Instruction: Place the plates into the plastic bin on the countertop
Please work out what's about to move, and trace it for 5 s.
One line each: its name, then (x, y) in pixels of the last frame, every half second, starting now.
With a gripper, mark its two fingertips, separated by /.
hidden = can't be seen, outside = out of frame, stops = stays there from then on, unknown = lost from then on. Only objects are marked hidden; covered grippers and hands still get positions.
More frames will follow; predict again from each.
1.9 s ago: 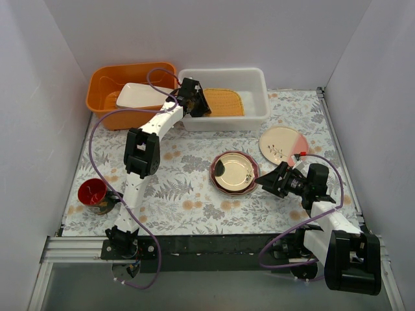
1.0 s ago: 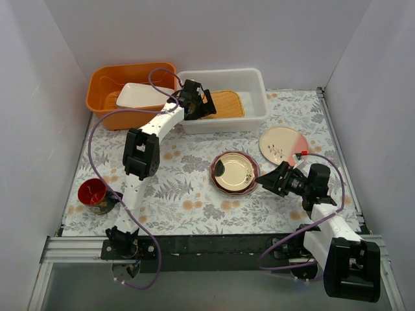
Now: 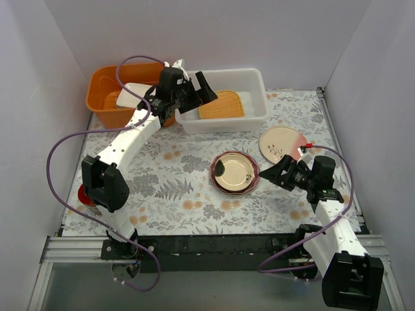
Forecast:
cream plate with dark patch: (234, 172) (234, 172) (234, 172) (233, 172) (226, 171) (211, 169) (204, 169) (198, 170) stops
stack of red, pink and blue plates: (235, 173) (235, 173) (235, 173) (234, 173) (228, 172) (212, 170) (207, 171) (202, 171) stops
robot's left gripper: (197, 105)/(217, 96) (206, 137)/(226, 131) (202, 141)/(221, 133) (204, 143)/(222, 135) (204, 145)/(222, 136) (204, 145)/(222, 137) (204, 147)/(222, 139) (211, 154)/(230, 147) (224, 162)/(243, 154) (230, 165)/(248, 158) (231, 171)/(249, 165)
robot's right gripper: (260, 173)/(270, 179) (266, 163)/(278, 169) (259, 171)/(270, 177) (253, 174)/(263, 180) (244, 172)/(253, 177) (223, 175)/(233, 176) (219, 176)/(231, 176) (252, 154)/(265, 157) (288, 147)/(299, 158) (305, 123)/(316, 134) (296, 119)/(306, 128)

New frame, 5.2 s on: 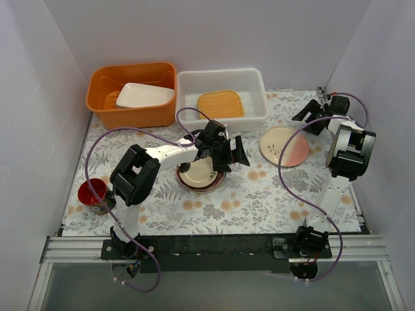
cream and pink plate: (284, 146) (270, 155) (260, 162) (261, 162) (259, 161) (258, 161) (257, 160) (258, 159) (258, 159) (258, 159) (256, 162)
cream plate with dark patch: (198, 170) (198, 170) (198, 170) (197, 169) (196, 169) (196, 169) (195, 169) (195, 169) (193, 169) (191, 169) (189, 170)
stack of red, pink and blue plates: (202, 171) (202, 171) (202, 171) (201, 171) (200, 171) (199, 171) (198, 171) (198, 171) (196, 171) (194, 172) (193, 172)
robot's left gripper: (231, 171)/(249, 165) (228, 171)/(246, 165) (228, 163)/(247, 157) (230, 167)/(249, 161) (234, 166)/(253, 160) (233, 167)/(253, 160) (232, 166)/(251, 160) (231, 165)/(250, 158) (232, 163)/(249, 156) (233, 163)/(247, 158) (233, 165)/(243, 162)
robot's right gripper: (293, 120)/(304, 129) (277, 136)/(289, 144) (272, 151)/(284, 158) (274, 157)/(287, 165) (273, 157)/(283, 164) (272, 157)/(280, 162) (272, 158)/(280, 163) (276, 154)/(286, 160) (274, 150)/(280, 153) (276, 153)/(279, 154) (276, 156)/(278, 157)

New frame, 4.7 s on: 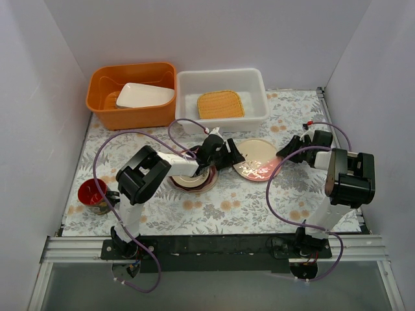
cream and pink plate: (257, 159) (255, 165) (249, 162) (249, 163) (245, 162) (241, 162) (237, 161) (232, 134) (227, 110) (222, 95) (222, 97)
robot's left gripper: (233, 163)/(244, 159) (232, 169)/(242, 167) (234, 156)/(243, 152) (240, 154)/(243, 152) (238, 149)/(241, 148) (231, 156)/(234, 156) (228, 149)/(231, 148) (224, 110)/(227, 108) (215, 100)/(218, 99) (211, 90)/(213, 88) (210, 93)/(212, 91)
robot's right gripper: (276, 154)/(278, 155) (274, 158)/(276, 158) (266, 168)/(267, 169) (264, 171)/(265, 172) (265, 162)/(269, 165) (265, 151)/(273, 155) (265, 151)/(274, 156) (263, 162)/(273, 166) (261, 169)/(271, 173) (260, 174)/(270, 178) (260, 174)/(269, 178)

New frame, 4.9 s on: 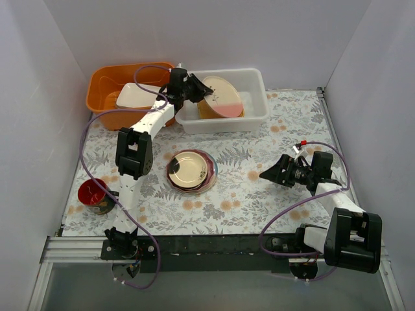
cream and pink plate: (222, 97) (219, 99) (217, 100) (220, 104) stops
robot's left gripper: (211, 92)/(212, 91) (208, 96)/(210, 94) (205, 99)/(207, 97) (195, 115)/(211, 105) (198, 113)/(214, 104) (199, 87)/(214, 78) (182, 124)/(199, 116) (167, 157)/(185, 147) (162, 176)/(176, 167) (165, 181)/(175, 174) (172, 178)/(173, 177)
robot's right gripper: (260, 174)/(270, 178) (260, 175)/(269, 179) (260, 175)/(269, 179) (260, 175)/(269, 180) (260, 175)/(269, 179) (260, 172)/(270, 175) (248, 172)/(259, 174) (230, 181)/(241, 182) (223, 184)/(234, 184) stops

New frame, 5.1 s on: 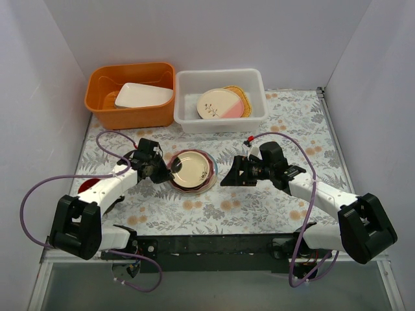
cream plate with dark patch: (190, 169) (189, 168) (189, 165) (192, 163) (196, 153) (201, 137) (208, 118) (215, 103) (218, 99) (220, 100) (220, 103)
robot's left gripper: (172, 177)/(173, 177) (170, 175)/(171, 174) (170, 171)/(171, 170) (174, 168)/(175, 168) (177, 157)/(177, 156) (181, 141)/(182, 141) (189, 122)/(190, 121) (197, 105)/(198, 104) (202, 103)/(202, 103) stops
robot's right gripper: (221, 183)/(232, 184) (220, 183)/(232, 184) (219, 182)/(230, 182) (218, 181)/(228, 182) (218, 181)/(228, 181) (219, 185)/(230, 186) (221, 189)/(231, 189) stops

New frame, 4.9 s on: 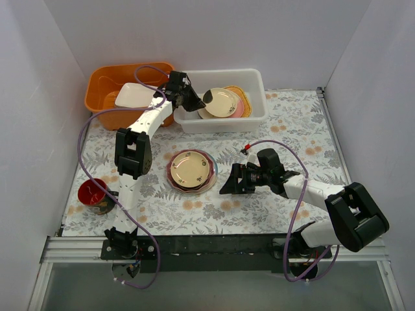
robot's left gripper: (204, 106)/(204, 105) (201, 109)/(208, 103) (198, 110)/(213, 99) (194, 107)/(210, 96) (172, 148)/(190, 138) (163, 178)/(180, 166) (170, 180)/(179, 174) (172, 180)/(179, 175) (176, 178)/(177, 178) (173, 177)/(174, 177) (172, 176)/(173, 176)
robot's right gripper: (220, 192)/(231, 192) (220, 192)/(231, 192) (220, 192)/(231, 192) (220, 190)/(231, 190) (221, 191)/(232, 190) (222, 191)/(232, 191) (222, 192)/(232, 192) (222, 193)/(233, 193) (222, 193)/(233, 193) (221, 190)/(231, 190) (214, 171)/(223, 171)

